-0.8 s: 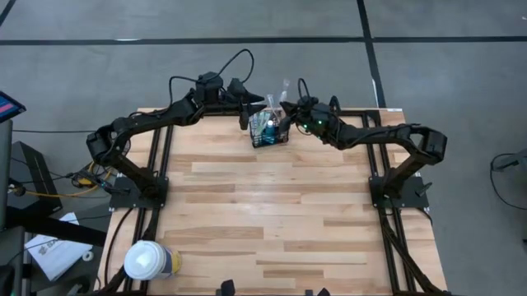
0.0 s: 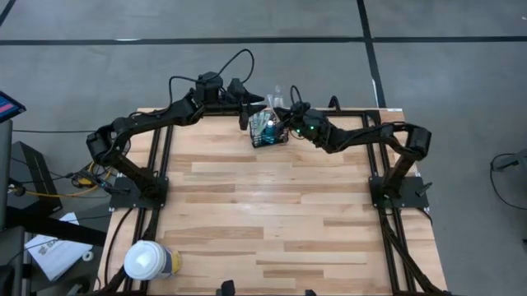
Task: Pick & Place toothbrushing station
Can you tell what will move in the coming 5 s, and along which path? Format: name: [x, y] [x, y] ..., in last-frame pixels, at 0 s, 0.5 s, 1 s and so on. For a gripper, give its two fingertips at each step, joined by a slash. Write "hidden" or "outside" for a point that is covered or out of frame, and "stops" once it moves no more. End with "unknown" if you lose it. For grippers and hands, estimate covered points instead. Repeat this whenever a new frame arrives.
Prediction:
toothbrush in clear wrapper: [279, 104] [278, 114] [280, 119] [284, 122] [286, 126] stops
robot's left gripper: [264, 100]/[266, 106] [264, 100]/[266, 107] [256, 90]/[258, 96] [255, 89]/[257, 95] [255, 89]/[257, 95] [253, 99]/[255, 105] [253, 98]/[256, 104] [253, 97]/[256, 103] [255, 99]/[257, 105] [216, 64]/[218, 71] [170, 107]/[167, 117]
robot's right gripper: [274, 108]/[274, 108] [270, 115]/[270, 115] [274, 118]/[274, 118] [282, 126]/[282, 126] [282, 128]/[282, 128] [277, 134]/[277, 134] [277, 134]/[282, 128] [280, 133]/[287, 123] [289, 113]/[298, 102] [324, 89]/[331, 76] [374, 136]/[372, 118]

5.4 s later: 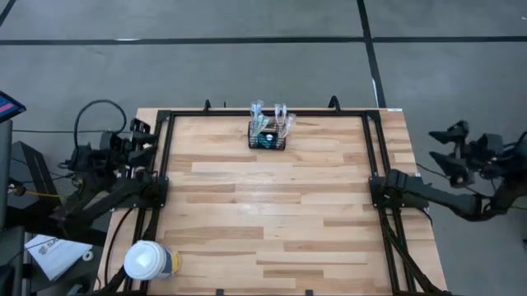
robot's left gripper: [162, 133]/[160, 142] [170, 133]/[169, 141] [192, 141]/[191, 148] [200, 143]/[200, 148] [208, 143]/[210, 147] [211, 150]/[213, 155] [215, 175]/[213, 181] [214, 181]/[211, 188] stops
robot's right gripper: [426, 152]/[426, 134] [409, 152]/[410, 135] [349, 150]/[351, 137] [337, 160]/[337, 146] [333, 175]/[330, 162] [333, 181]/[330, 167] [333, 188]/[329, 175] stops

